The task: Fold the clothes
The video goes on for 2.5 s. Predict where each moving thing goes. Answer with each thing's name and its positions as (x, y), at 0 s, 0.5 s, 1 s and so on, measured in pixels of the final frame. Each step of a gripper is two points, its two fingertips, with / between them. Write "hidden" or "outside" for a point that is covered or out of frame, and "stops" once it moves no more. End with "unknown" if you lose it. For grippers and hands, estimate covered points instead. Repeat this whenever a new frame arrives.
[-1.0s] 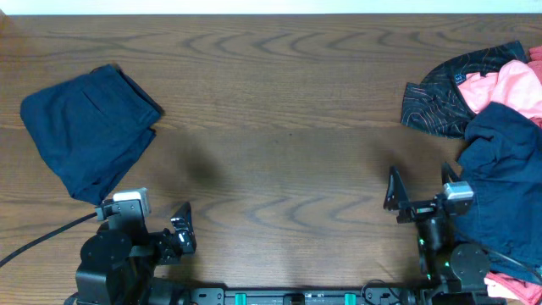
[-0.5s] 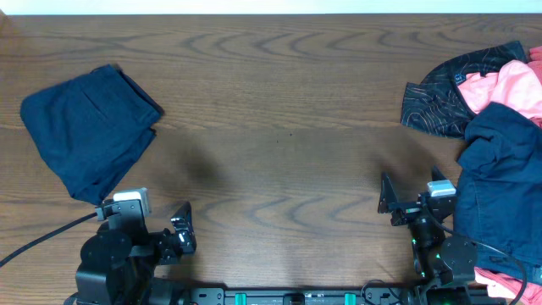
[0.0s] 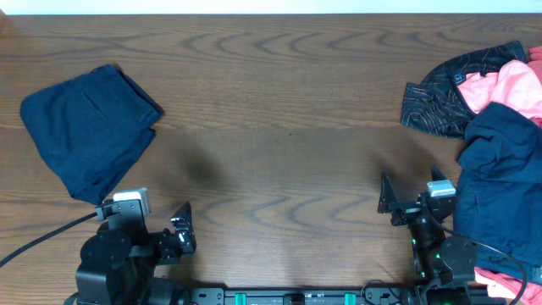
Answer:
robot's left gripper: (140, 209)/(188, 205) (140, 209)/(188, 205) (140, 208)/(183, 198) (146, 175)/(187, 168) stops

